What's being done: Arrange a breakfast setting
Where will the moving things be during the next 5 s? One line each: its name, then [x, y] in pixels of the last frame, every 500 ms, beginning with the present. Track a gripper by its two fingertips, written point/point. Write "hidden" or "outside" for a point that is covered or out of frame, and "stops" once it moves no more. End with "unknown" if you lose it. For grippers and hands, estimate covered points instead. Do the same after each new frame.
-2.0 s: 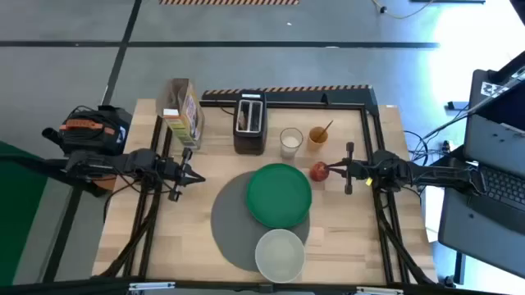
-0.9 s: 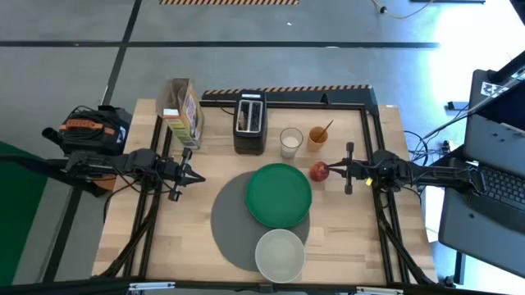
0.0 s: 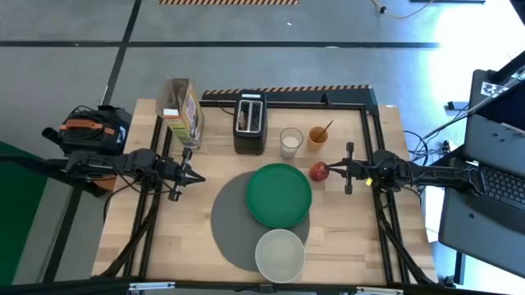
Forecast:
robot's left gripper: [206, 180]/[205, 181] [206, 180]/[205, 180] [206, 180]/[205, 180] [206, 178]/[206, 179] [186, 158]/[186, 158] [173, 145]/[173, 146] [160, 150]/[160, 151] [159, 149]/[158, 156] [160, 137]/[151, 161] [158, 124]/[151, 152] [172, 107]/[170, 136]
robot's right gripper: [325, 167]/[325, 167] [325, 167]/[325, 167] [325, 167]/[325, 167] [325, 163]/[325, 163] [331, 156]/[331, 156] [343, 145]/[343, 145] [346, 141]/[346, 141] [342, 143]/[342, 143] stops

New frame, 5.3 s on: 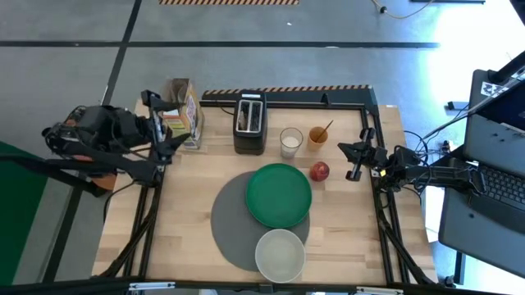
robot's left gripper: [186, 104]/[193, 132] [166, 97]/[169, 127] [230, 91]/[233, 118] [146, 48]/[167, 60] [158, 93]/[172, 103] [162, 123]/[171, 130] [171, 133]/[181, 136] [175, 137]/[186, 141] [179, 138]/[191, 141] [181, 136]/[194, 140] [183, 136]/[197, 139]

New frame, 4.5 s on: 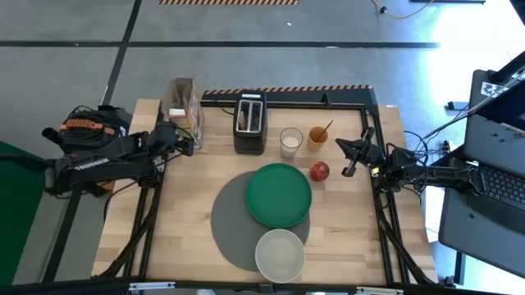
robot's left gripper: [181, 136]/[194, 140] [183, 136]/[197, 139] [186, 136]/[199, 141] [184, 131]/[199, 136] [190, 136]/[204, 141] [186, 132]/[200, 138] [186, 122]/[198, 134] [194, 112]/[204, 130] [187, 103]/[197, 119] [190, 112]/[195, 127] [192, 120]/[193, 121]
robot's right gripper: [336, 139]/[336, 139] [338, 137]/[338, 137] [334, 149]/[334, 149] [304, 155]/[304, 155] [294, 160]/[294, 160] stops

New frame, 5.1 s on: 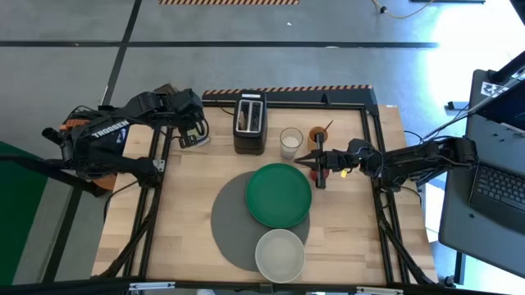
open cereal box: [184, 116] [189, 120] [191, 128] [200, 152] [212, 158] [220, 160] [221, 156] [221, 154] stops
robot's left gripper: [194, 123]/[194, 123] [191, 136]/[191, 136] [192, 148]/[192, 149] [192, 171]/[192, 171] [199, 176]/[199, 176] [204, 172]/[204, 172] [209, 173]/[208, 174] [213, 164]/[207, 170] [212, 158]/[205, 166] [213, 155]/[209, 167] [241, 117]/[237, 132]

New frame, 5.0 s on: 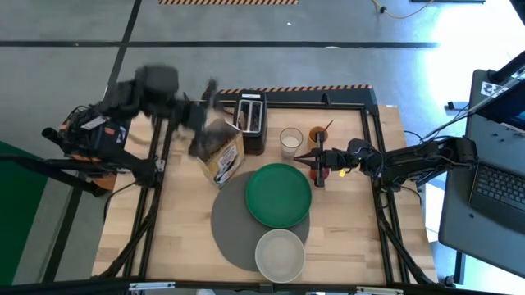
robot's left gripper: [241, 117]/[237, 132] [173, 94]/[176, 104] [171, 130]/[172, 136] [175, 148]/[176, 152] [177, 154]/[174, 159] [178, 154]/[171, 160] [187, 172]/[179, 178] [195, 200]/[191, 207] [201, 195]/[201, 202] stops

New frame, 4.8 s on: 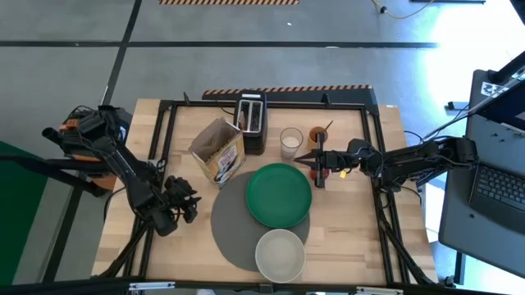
robot's left gripper: [198, 193]/[201, 198] [197, 192]/[202, 201] [205, 186]/[217, 200] [208, 176]/[222, 189] [207, 175]/[221, 187] [206, 168]/[221, 181] [207, 165]/[222, 178] [212, 168]/[225, 181] [214, 164]/[228, 176] stops

